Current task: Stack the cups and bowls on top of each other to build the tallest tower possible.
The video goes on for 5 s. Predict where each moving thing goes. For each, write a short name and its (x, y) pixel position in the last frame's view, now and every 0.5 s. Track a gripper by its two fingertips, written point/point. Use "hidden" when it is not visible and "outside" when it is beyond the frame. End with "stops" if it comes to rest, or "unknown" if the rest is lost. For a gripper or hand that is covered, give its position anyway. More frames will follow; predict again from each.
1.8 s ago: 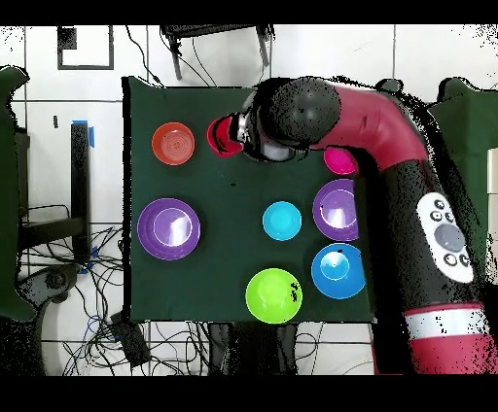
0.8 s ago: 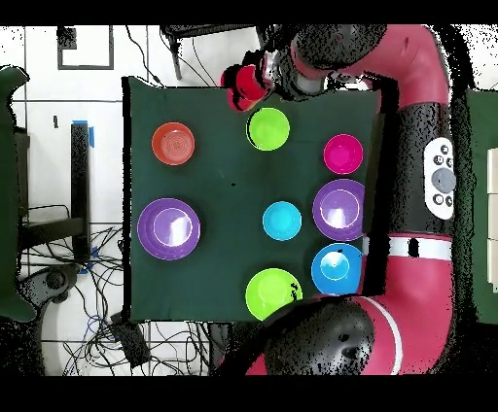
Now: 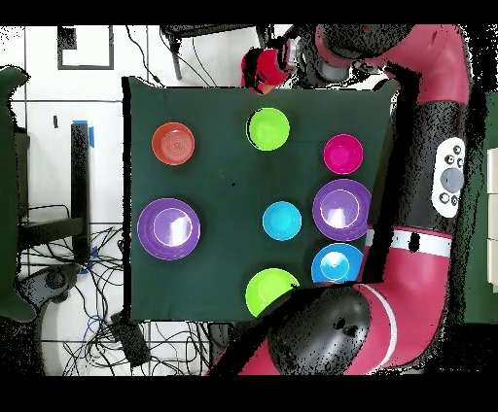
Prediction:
red cup: (261, 72) (266, 72) (269, 71) (268, 68) (260, 70) (257, 76) (263, 81) (271, 81) (272, 79) (270, 80) (266, 86)
gripper: (289, 68)/(289, 68) (294, 65)/(294, 65) (297, 66)/(297, 66) (297, 62)/(297, 62) (288, 66)/(288, 66) (282, 73)/(282, 73) (291, 78)/(291, 78) (300, 78)/(300, 78) (301, 74)/(301, 74) (296, 77)/(296, 77) (292, 84)/(292, 84)

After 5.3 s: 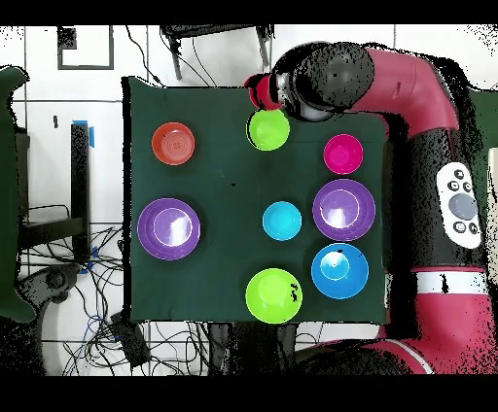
red cup: (263, 91) (263, 92) (263, 96) (263, 100) (264, 101) (271, 101) (281, 102) (275, 114) (266, 129) stops
gripper: (288, 89)/(288, 89) (286, 90)/(286, 90) (286, 92)/(286, 92) (283, 98)/(283, 98) (283, 99)/(283, 99) (292, 99)/(292, 99) (302, 99)/(302, 99) (290, 113)/(290, 113) (280, 127)/(280, 127) stops

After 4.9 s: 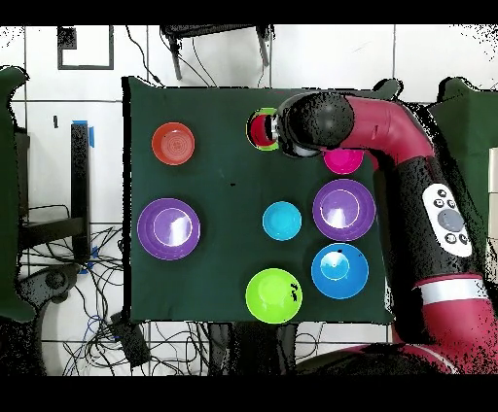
gripper: (280, 127)/(280, 127) (280, 128)/(280, 128) (280, 128)/(280, 128) (282, 122)/(282, 122) (283, 117)/(283, 117) (280, 120)/(280, 120) stops

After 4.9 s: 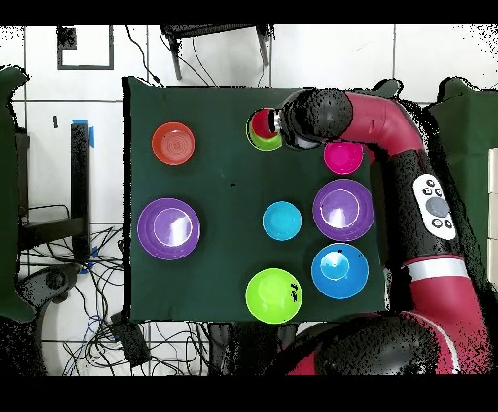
gripper: (281, 121)/(281, 121) (282, 121)/(282, 121) (282, 121)/(282, 121) (282, 122)/(282, 122) (283, 122)/(283, 122) (282, 123)/(282, 123) (281, 125)/(281, 125) (281, 125)/(281, 125) (281, 125)/(281, 125) (281, 126)/(281, 126) (272, 127)/(288, 125)

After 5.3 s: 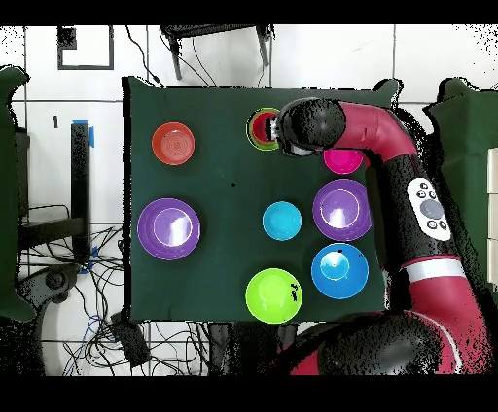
gripper: (270, 129)/(286, 127) (268, 133)/(284, 131) (280, 121)/(296, 119) (287, 104)/(305, 102) (282, 103)/(301, 99) (283, 130)/(302, 126) (286, 139)/(305, 135) (287, 144)/(304, 139) (285, 154)/(301, 149) (284, 171)/(299, 166) (286, 181)/(301, 176)

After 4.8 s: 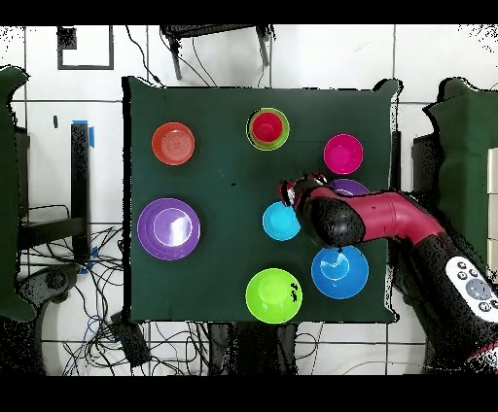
gripper: (286, 178)/(301, 173) (283, 184)/(298, 178) (273, 191)/(287, 185) (278, 195)/(291, 190) (291, 196)/(304, 192) (288, 198)/(301, 195) (286, 200)/(299, 197) (293, 198)/(307, 195) (301, 192)/(315, 189) (300, 192)/(314, 188) (297, 195)/(311, 191)

